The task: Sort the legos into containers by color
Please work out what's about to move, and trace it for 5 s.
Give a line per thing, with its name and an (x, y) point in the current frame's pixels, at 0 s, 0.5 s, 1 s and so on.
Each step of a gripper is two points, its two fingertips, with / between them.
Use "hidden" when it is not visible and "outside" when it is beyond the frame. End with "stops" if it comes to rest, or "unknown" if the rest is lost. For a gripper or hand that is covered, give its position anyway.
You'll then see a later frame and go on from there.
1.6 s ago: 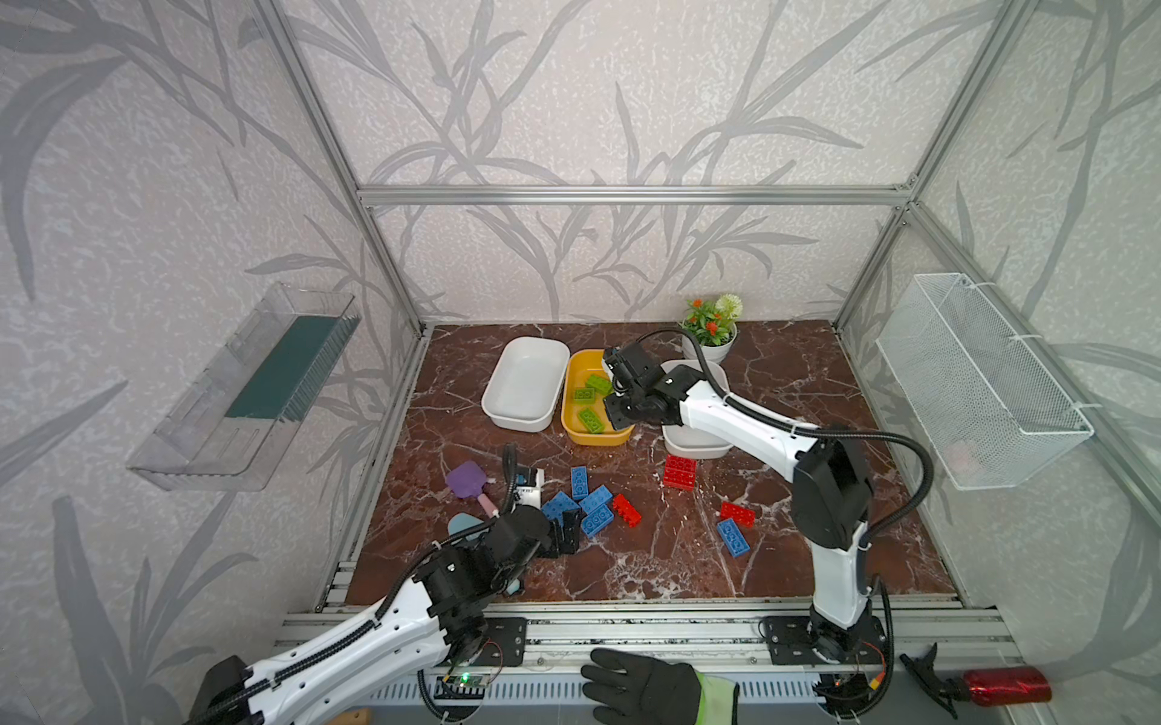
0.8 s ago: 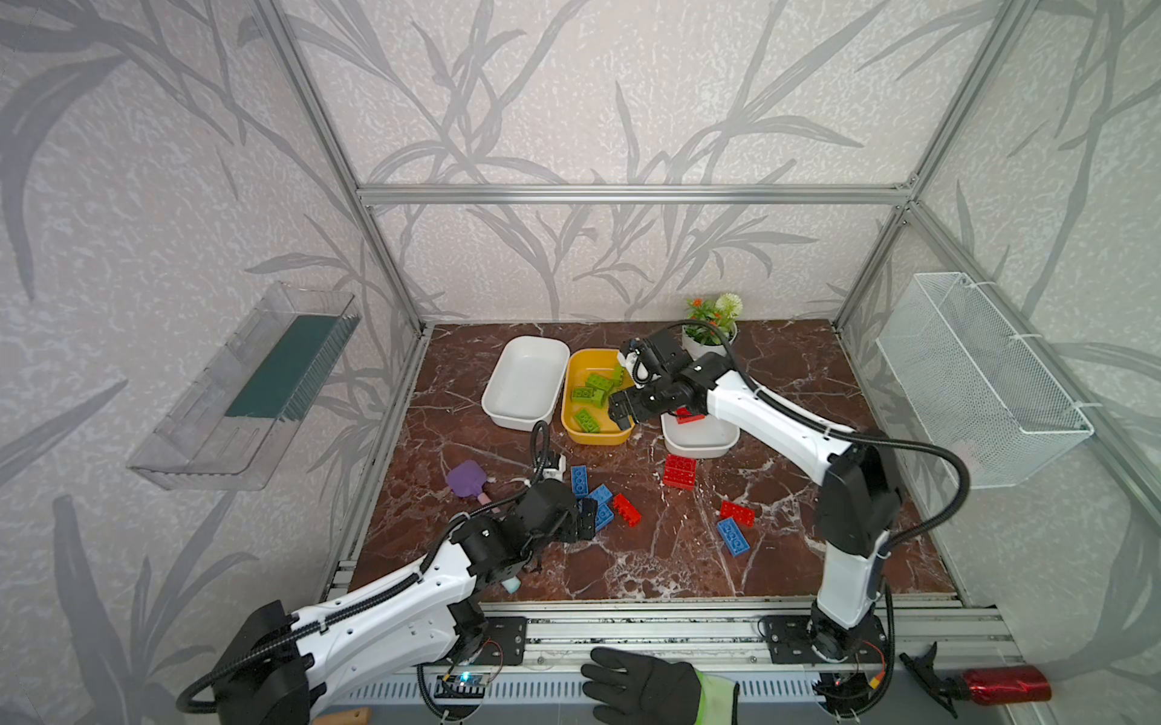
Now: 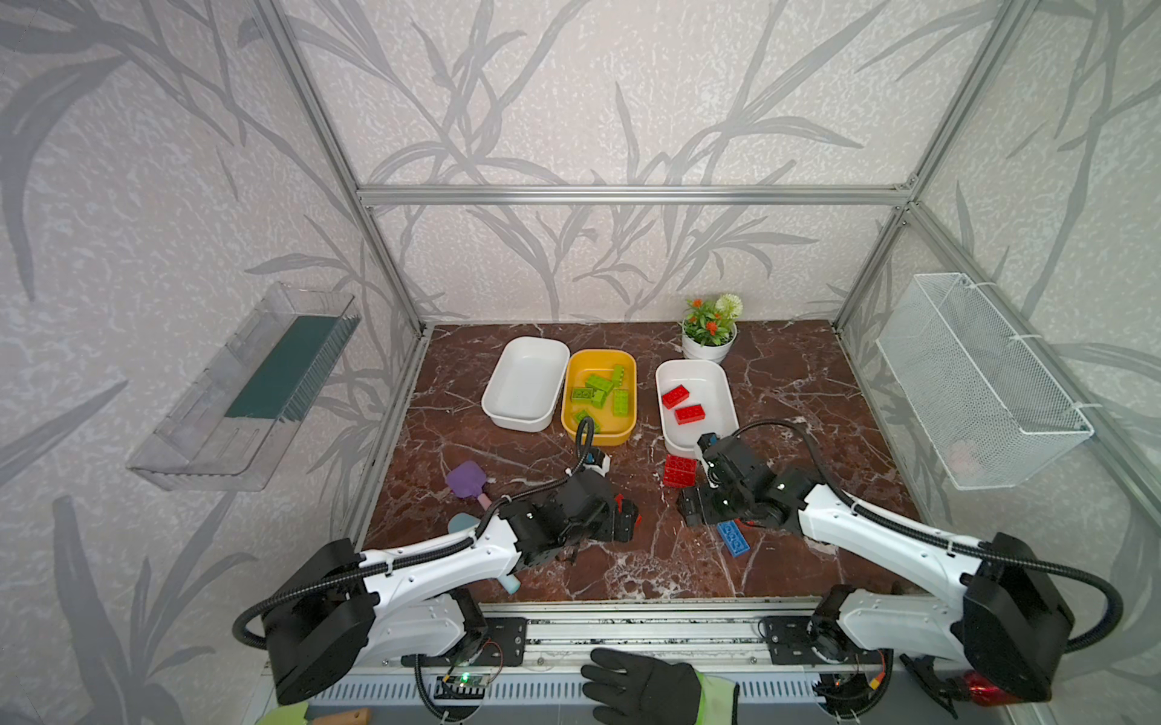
red lego brick: (678, 478) hidden hidden hidden hidden hidden (691, 430) hidden (691, 430) stops
robot's left gripper: (593, 505)/(636, 512) (574, 504)/(618, 509) (546, 506)/(592, 511) (539, 509)/(584, 514) (542, 510)/(588, 515) (548, 506)/(594, 511) (554, 498)/(601, 504) (556, 497)/(602, 504) (537, 508)/(582, 511) stops
robot's right gripper: (678, 506)/(719, 497) (660, 499)/(705, 498) (651, 474)/(693, 479) (660, 483)/(691, 484) (673, 446)/(706, 446) (677, 415)/(707, 415) (666, 404)/(708, 404) (651, 460)/(698, 457) (660, 471)/(705, 473) (663, 465)/(693, 468) (660, 477)/(690, 477)

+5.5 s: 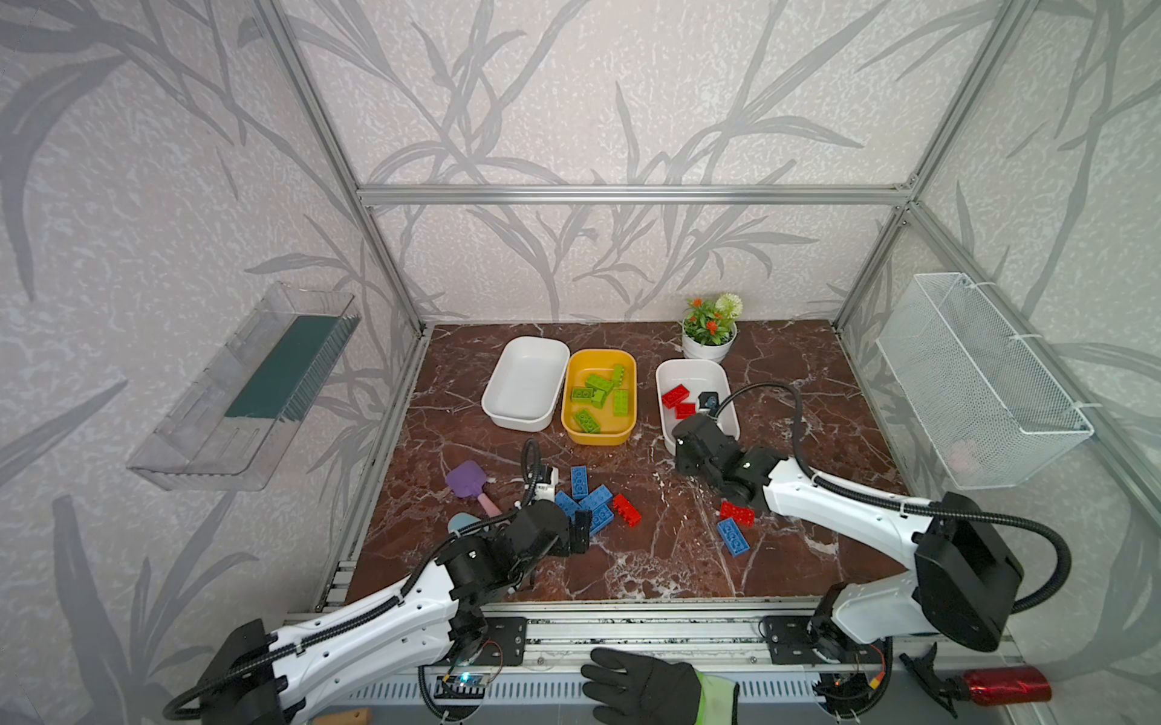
red lego brick: (737, 515) (737, 515) (737, 515) (737, 515) hidden hidden hidden hidden (698, 424) stops
robot's left gripper: (544, 511)/(590, 515) (560, 499)/(606, 505) (576, 486)/(623, 495) (565, 497)/(610, 506) (552, 505)/(596, 512) (544, 508)/(588, 514) (542, 509)/(587, 515) (547, 504)/(593, 510) (547, 488)/(593, 490) (538, 496)/(584, 494) (523, 511)/(569, 507)
robot's right gripper: (681, 443)/(712, 443) (683, 411)/(712, 412) (681, 403)/(723, 404) (720, 470)/(765, 477) (719, 500)/(762, 511) (722, 509)/(755, 519) (720, 486)/(750, 493) (692, 411)/(721, 415) (669, 402)/(706, 405) (629, 474)/(658, 465) (609, 515)/(632, 504)

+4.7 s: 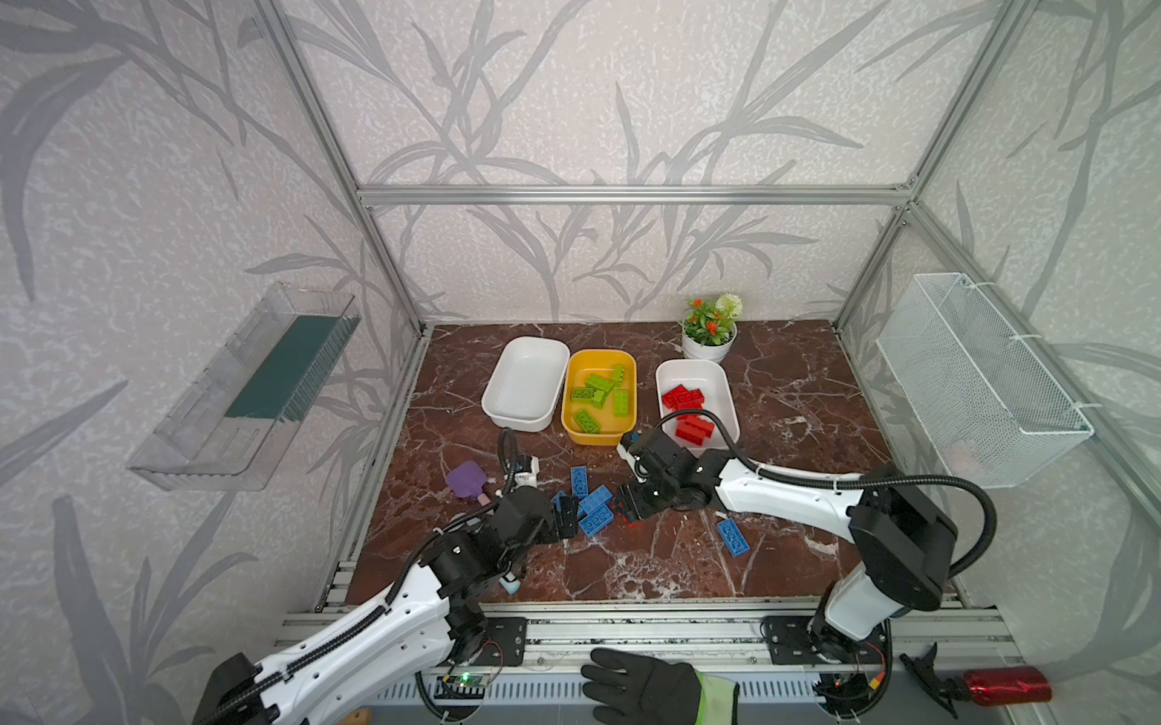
red lego brick: (626, 509) hidden (633, 502) hidden hidden (675, 419) stops
robot's left gripper: (530, 504)/(576, 500) (521, 514)/(566, 510) (521, 515)/(566, 510) (528, 511)/(574, 510) (541, 493)/(588, 493) (541, 490)/(587, 490) (548, 480)/(594, 481) (560, 477)/(590, 479) (565, 482)/(581, 483) (550, 430)/(564, 428) (514, 371)/(529, 366)
robot's right gripper: (616, 505)/(641, 494) (612, 522)/(633, 513) (628, 514)/(639, 509) (665, 436)/(677, 434) (677, 408)/(691, 408) (672, 401)/(707, 400) (682, 447)/(723, 445) (686, 458)/(727, 456) stops

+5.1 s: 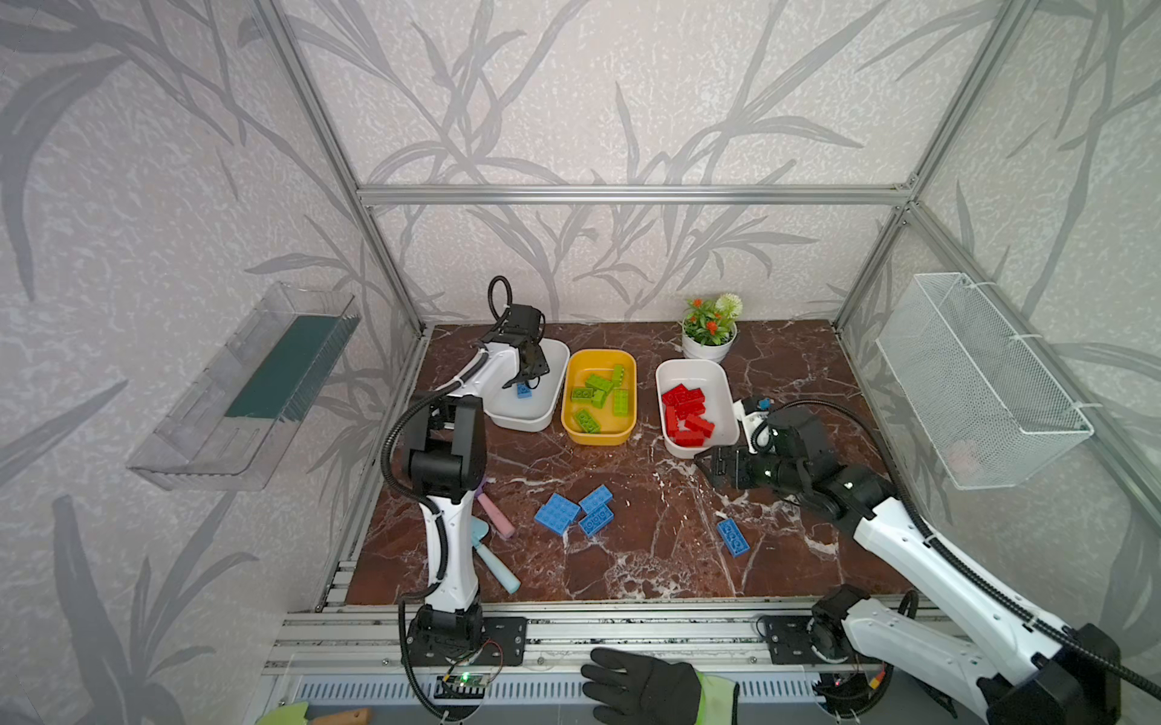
blue lego brick: (733, 536) (733, 536) hidden hidden hidden (644, 439) (570, 395) (528, 388) (520, 392) stops
robot's left gripper: (511, 375)/(537, 365) (547, 399)/(586, 390) (553, 484)/(599, 483) (531, 496)/(578, 492) (520, 490)/(568, 484) (494, 502)/(539, 483) (485, 504)/(528, 480) (481, 507)/(522, 480) (476, 509)/(517, 481) (493, 516)/(534, 492) (518, 533)/(562, 524)
robot's right gripper: (695, 459)/(734, 456) (708, 470)/(751, 470) (719, 518)/(762, 519) (719, 540)/(751, 540) (716, 533)/(731, 532) (642, 447)/(656, 445) (561, 402)/(572, 400) (518, 386)/(527, 382) (503, 386)/(530, 370) (565, 395)/(603, 376) (635, 443)/(675, 424)

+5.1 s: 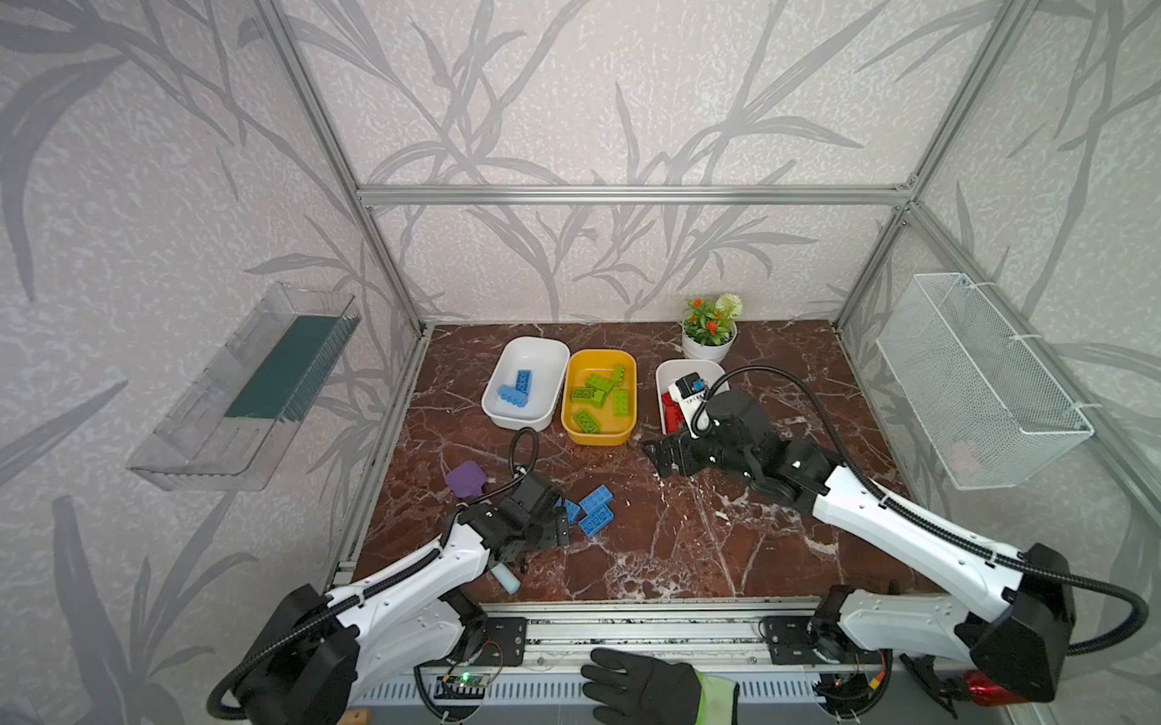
blue lego brick: hidden hidden hidden hidden hidden (555, 546) (559, 486) hidden hidden (553, 370) (553, 370)
robot's left gripper: (519, 532)/(563, 526) (533, 520)/(576, 520) (551, 520)/(583, 522) (546, 534)/(580, 533) (548, 533)/(580, 531) (549, 534)/(564, 533) (547, 466)/(561, 464) (527, 382)/(540, 379) (516, 373)/(542, 367) (542, 467)/(572, 458) (549, 505)/(578, 490)
robot's right gripper: (642, 445)/(683, 425) (652, 451)/(693, 432) (661, 448)/(703, 429) (660, 449)/(702, 430) (659, 453)/(701, 434) (664, 466)/(704, 447) (665, 482)/(703, 462) (668, 480)/(706, 461) (671, 476)/(709, 460) (666, 481)/(704, 463) (674, 493)/(712, 475)

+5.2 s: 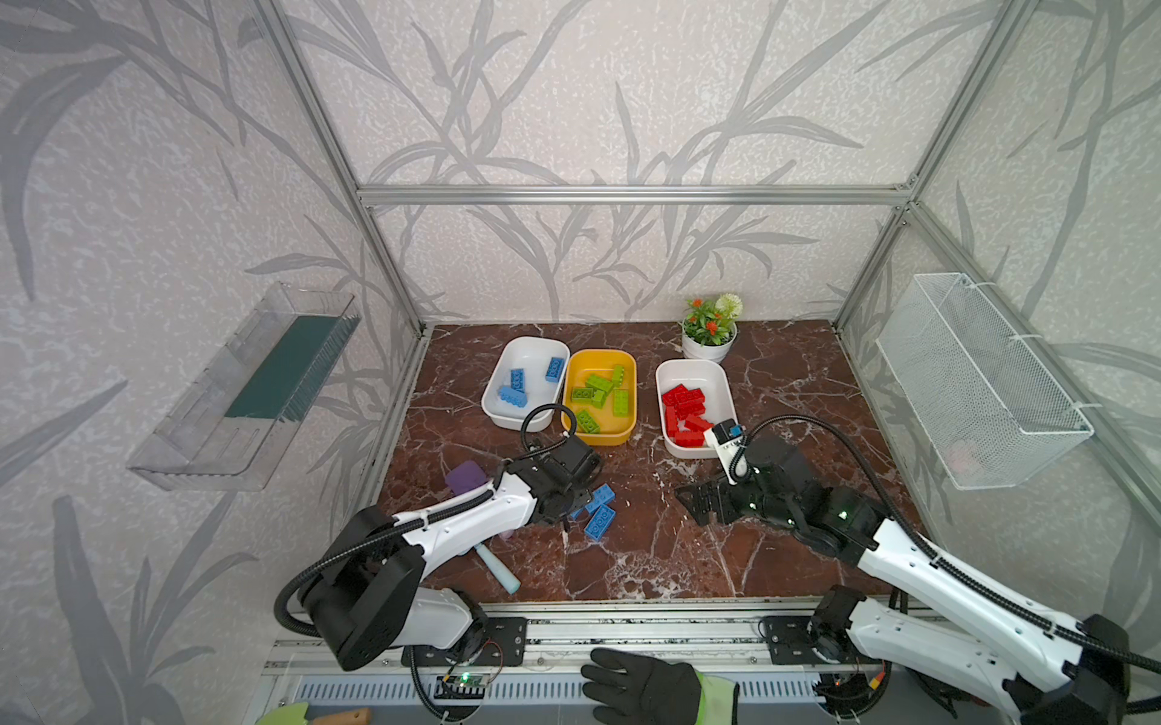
blue lego brick: (566, 504) (566, 504) (564, 504) hidden (526, 388) hidden (544, 384) (544, 384) (544, 384) (544, 384) hidden
robot's left gripper: (552, 507)/(580, 491) (554, 509)/(575, 494) (549, 497)/(562, 491) (514, 407)/(526, 401) (505, 378)/(531, 364) (532, 411)/(564, 400) (570, 468)/(605, 470) (589, 486)/(622, 494) (583, 494)/(608, 501) (576, 491)/(589, 495) (531, 396)/(544, 394)

